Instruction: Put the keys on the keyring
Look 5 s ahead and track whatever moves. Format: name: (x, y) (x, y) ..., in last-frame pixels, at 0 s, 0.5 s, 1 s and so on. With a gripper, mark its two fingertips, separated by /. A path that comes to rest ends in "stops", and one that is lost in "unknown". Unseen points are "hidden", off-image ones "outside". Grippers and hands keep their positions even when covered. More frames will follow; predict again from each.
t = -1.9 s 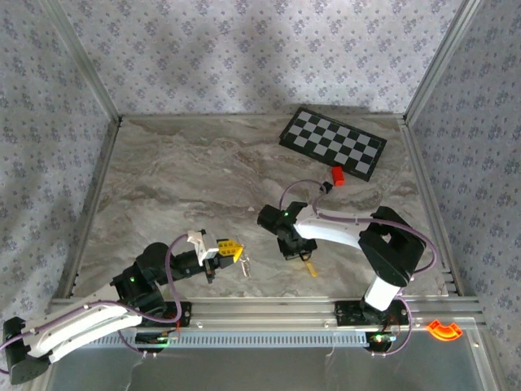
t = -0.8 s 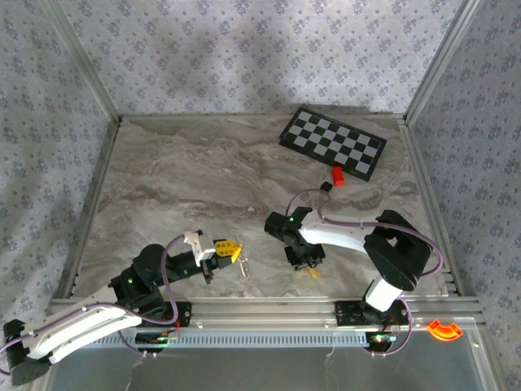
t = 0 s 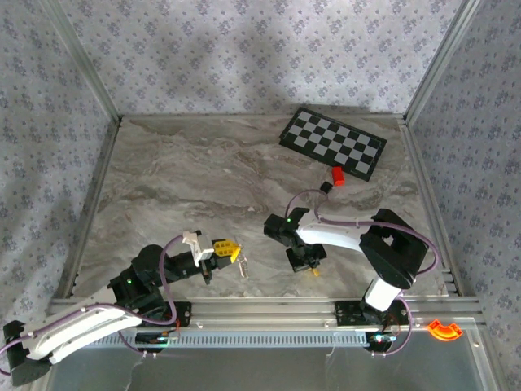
metal keyring with clasps: (243, 261) (243, 261) (243, 261) (243, 261) (240, 260) (237, 261) (235, 263) stops
key with yellow tag: (313, 270) (292, 265) (296, 263) (297, 260) (297, 260) (297, 260) (298, 260) (298, 261) (298, 259) (296, 257) (287, 254)
robot's left gripper: (239, 246)/(239, 247) (239, 246)/(239, 246) (239, 246)/(239, 246) (239, 246)/(239, 246) (237, 246)/(237, 246) (234, 248)/(234, 248) (230, 250)/(230, 250) stops
robot's right gripper: (311, 266)/(312, 265) (290, 260)/(290, 260) (294, 257)/(297, 256) (293, 249)/(302, 245) (294, 255)/(305, 248) (290, 251)/(296, 240) (284, 261)/(291, 244) (288, 260)/(292, 246) (292, 257)/(294, 249) (291, 250)/(291, 250) (282, 249)/(282, 249)

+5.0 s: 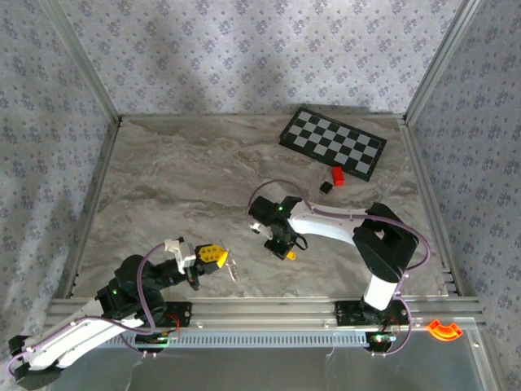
robot's right gripper: (282, 249)/(282, 249) (279, 251)/(279, 251) (277, 249)/(277, 248) (275, 245)/(286, 239) (273, 244)/(284, 237) (272, 250)/(281, 244) (274, 252)/(280, 247) (278, 250)/(279, 249) (288, 252)/(288, 251) (278, 246)/(278, 246) (272, 243)/(281, 239)

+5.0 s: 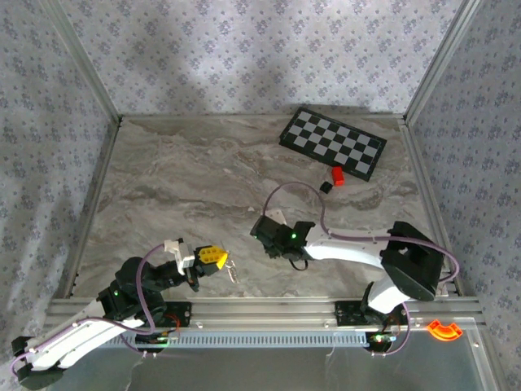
robot's right gripper: (272, 243)/(281, 239) (264, 229)/(275, 224) (267, 242)/(276, 236) (269, 246)/(276, 240) (272, 246)/(277, 242) (276, 243)/(277, 242) (281, 243)/(282, 243) (277, 242)/(277, 242) (275, 241)/(277, 240) (280, 236)/(290, 233) (282, 227)/(297, 226)

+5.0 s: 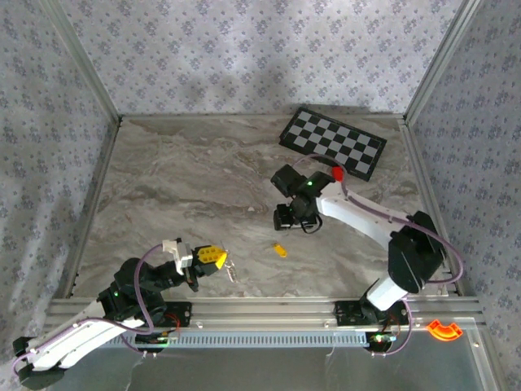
key with yellow tag: (278, 249) (278, 249) (278, 249) (278, 249) (278, 249) (278, 249) (278, 249) (278, 249) (280, 249) (269, 242) (264, 229)
robot's right gripper: (281, 227)/(296, 226) (284, 249)/(297, 250) (282, 244)/(292, 246) (280, 240)/(287, 242) (276, 240)/(283, 241) (277, 243)/(283, 243) (277, 244)/(282, 244) (277, 244)/(280, 244) (278, 242)/(278, 242) (271, 233)/(271, 233) (264, 222)/(264, 222)

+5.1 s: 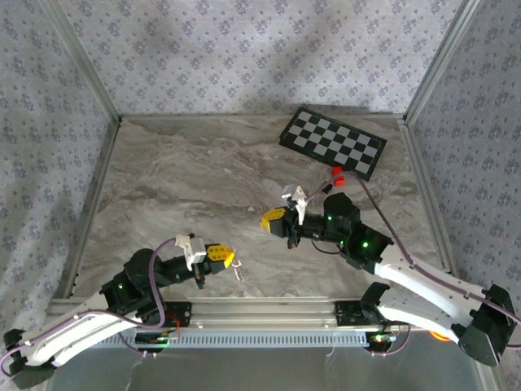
metal keyring with clasps: (237, 266) (238, 261) (242, 260) (241, 262) (243, 262) (245, 262) (247, 261) (249, 259) stops
key with yellow tag: (264, 226) (263, 236) (261, 249) (260, 255) (260, 252) stops
robot's left gripper: (234, 251)/(234, 251) (236, 246)/(236, 246) (239, 246)/(239, 246) (239, 247)/(239, 247) (241, 247)/(241, 247) (243, 247)/(243, 247) (245, 245)/(245, 246) stops
robot's right gripper: (263, 219)/(263, 219) (262, 226)/(262, 226) (261, 244)/(260, 244) (260, 250)/(260, 250) (261, 246)/(261, 246) (260, 245)/(260, 245) (263, 241)/(263, 240) (259, 245)/(259, 244) stops

